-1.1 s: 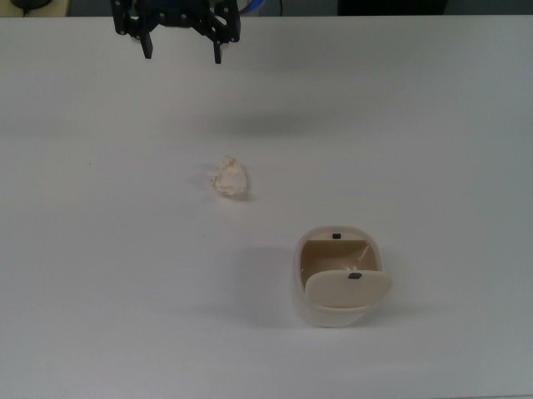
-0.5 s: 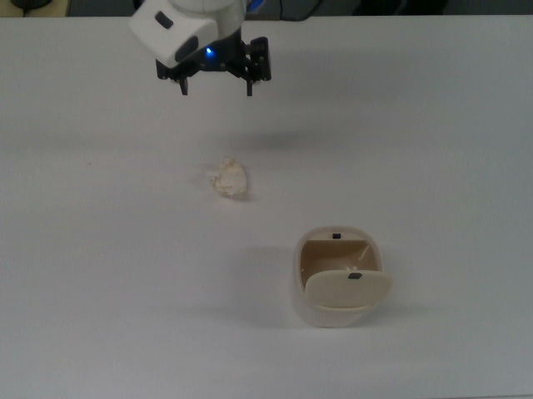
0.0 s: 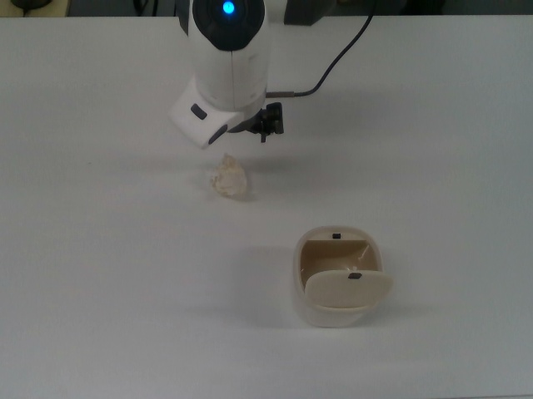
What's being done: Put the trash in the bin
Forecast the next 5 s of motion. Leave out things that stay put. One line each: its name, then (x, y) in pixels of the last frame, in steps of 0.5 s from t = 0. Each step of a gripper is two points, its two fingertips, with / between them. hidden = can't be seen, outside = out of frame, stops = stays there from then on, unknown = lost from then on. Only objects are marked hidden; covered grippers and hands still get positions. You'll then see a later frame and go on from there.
crumpled white tissue: (229, 178) (229, 178) hidden hidden hidden hidden (215, 166) (215, 169) (222, 204) (286, 239) hidden
gripper: (209, 138)/(261, 137) (205, 166)/(250, 166) (209, 198)/(236, 197) (221, 198)/(222, 198) (212, 192)/(226, 192) (194, 150)/(233, 151) (207, 147)/(242, 147) (221, 149)/(229, 150) (229, 176)/(230, 176) (287, 204)/(288, 204) (315, 221)/(330, 218)

